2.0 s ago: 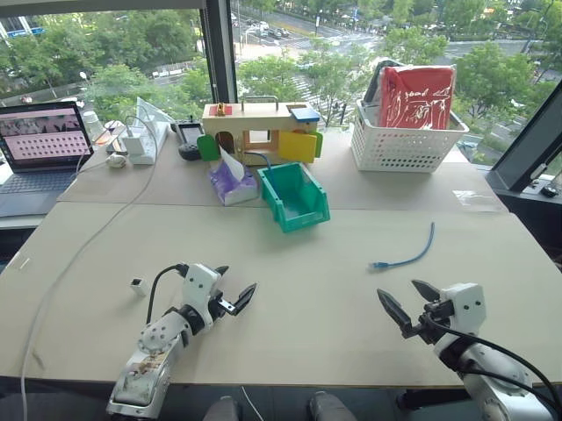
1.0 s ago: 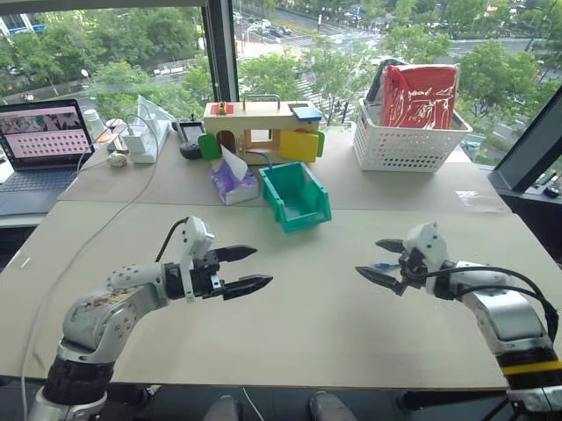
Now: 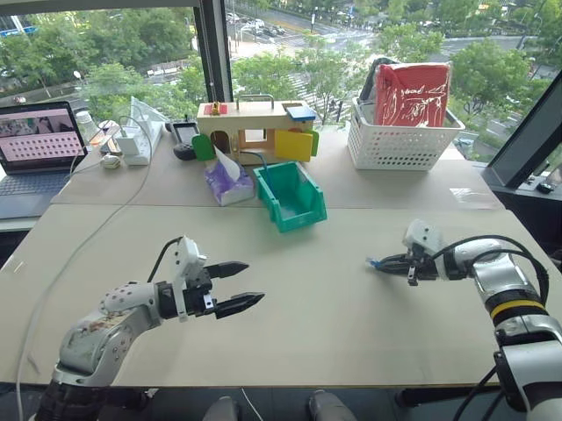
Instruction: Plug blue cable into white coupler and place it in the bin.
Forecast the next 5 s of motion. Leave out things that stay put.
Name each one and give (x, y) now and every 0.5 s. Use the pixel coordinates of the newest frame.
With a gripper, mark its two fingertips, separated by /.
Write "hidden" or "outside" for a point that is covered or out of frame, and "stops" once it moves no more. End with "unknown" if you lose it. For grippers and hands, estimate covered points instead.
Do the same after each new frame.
blue network cable: (410, 258) (338, 287) (336, 294) (336, 293) (337, 281) (338, 269) (350, 271) (354, 273) (355, 274) (361, 266) (360, 268)
left gripper: (249, 265)/(265, 294) (260, 272)/(270, 309) (278, 275)/(285, 312) (291, 280)/(297, 313) (296, 277)/(300, 298) (301, 273)/(304, 284) (314, 278)/(315, 286) (319, 280)/(322, 288) (321, 282)/(324, 289) stops
right gripper: (375, 268)/(379, 261) (299, 302)/(301, 295) (313, 299)/(314, 270) (330, 304)/(334, 269) (335, 316)/(344, 287) (340, 327)/(354, 304) (321, 300)/(323, 290) (325, 277)/(319, 263) (328, 275)/(321, 261) (336, 278)/(334, 271) (335, 278)/(333, 270)

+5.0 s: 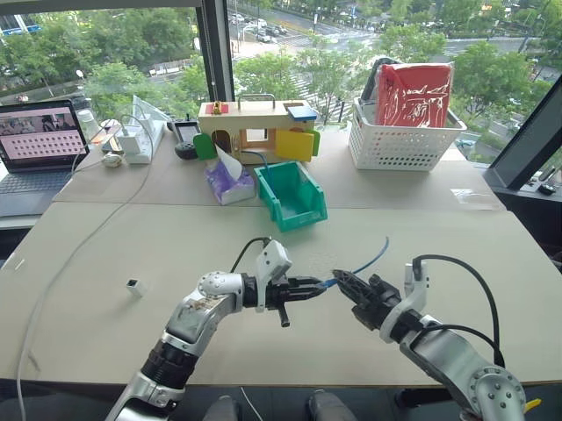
blue network cable: (360, 268) (355, 272) (356, 272) (358, 268) (377, 245) (400, 203) (369, 201) (347, 202) (351, 205) (353, 205) (357, 205)
white coupler: (139, 287) (139, 287) (139, 287) (139, 287) (139, 287) hidden (139, 287) (139, 287) (139, 287) (142, 283) (223, 275)
left gripper: (323, 281)/(327, 288) (324, 281)/(328, 288) (325, 281)/(329, 288) (326, 279)/(329, 286) (314, 274)/(331, 305) (265, 225)/(284, 249) (149, 192)/(182, 206) (101, 229)/(138, 235) (119, 270)/(153, 275) (138, 276)/(158, 279) (221, 268)/(235, 275)
right gripper: (335, 278)/(333, 270) (330, 280)/(326, 271) (331, 281)/(327, 272) (333, 281)/(331, 275) (350, 257)/(348, 251) (372, 218)/(371, 212) (346, 219)/(343, 213) (327, 223)/(324, 217) (330, 227)/(327, 221) stops

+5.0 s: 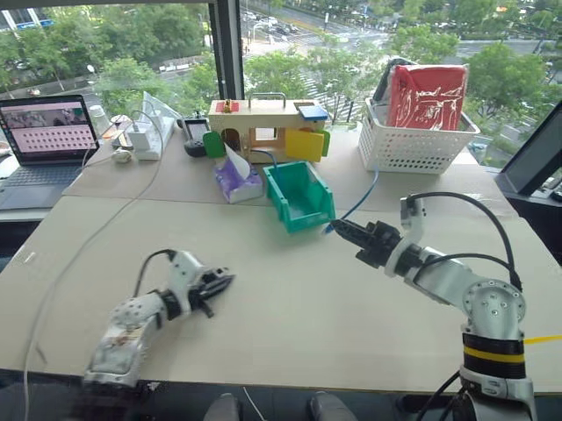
blue network cable: (357, 205) (355, 240) (340, 257) (340, 253) (337, 259) (334, 258) (334, 252) (332, 250) (330, 247) (329, 245) (326, 241)
white coupler: (223, 275) (282, 289) (298, 286) stops
left gripper: (221, 268)/(235, 275) (286, 284)/(294, 298) (298, 282)/(309, 295) (301, 282)/(313, 295) (301, 282)/(313, 294) (301, 282)/(313, 293) (300, 282)/(311, 294) (299, 283)/(311, 296) stops
right gripper: (333, 226)/(330, 220) (327, 261)/(325, 255) (316, 274)/(314, 267) (316, 271)/(314, 264) (314, 277)/(312, 271) (312, 277)/(310, 271) (311, 275)/(309, 269) stops

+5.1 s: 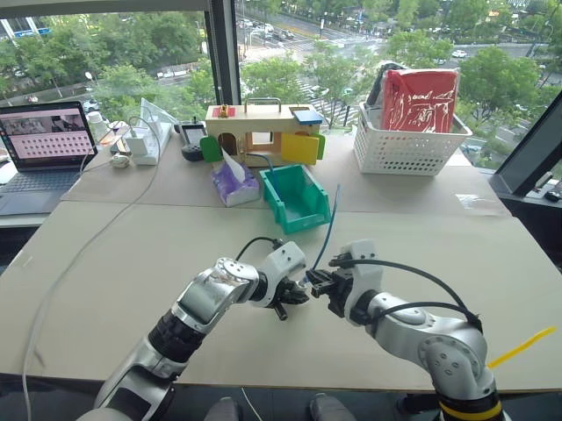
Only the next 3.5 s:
blue network cable: (326, 240) (320, 240) (317, 245) (326, 240) (345, 229) (329, 201) (304, 174) (286, 153)
white coupler: (299, 288) (299, 289) (299, 294) (304, 288) (313, 274) (310, 245) (302, 223) (299, 206)
left gripper: (298, 285)/(309, 298) (298, 286)/(310, 299) (297, 290)/(309, 304) (297, 294)/(312, 315) (299, 295)/(317, 327) (275, 271)/(295, 299) (251, 244)/(274, 268) (232, 209)/(259, 229)
right gripper: (308, 277)/(306, 271) (306, 279)/(303, 273) (305, 286)/(302, 279) (312, 279)/(309, 273) (325, 262)/(323, 256) (319, 217)/(325, 210) (307, 174)/(323, 166) (310, 136)/(335, 124)

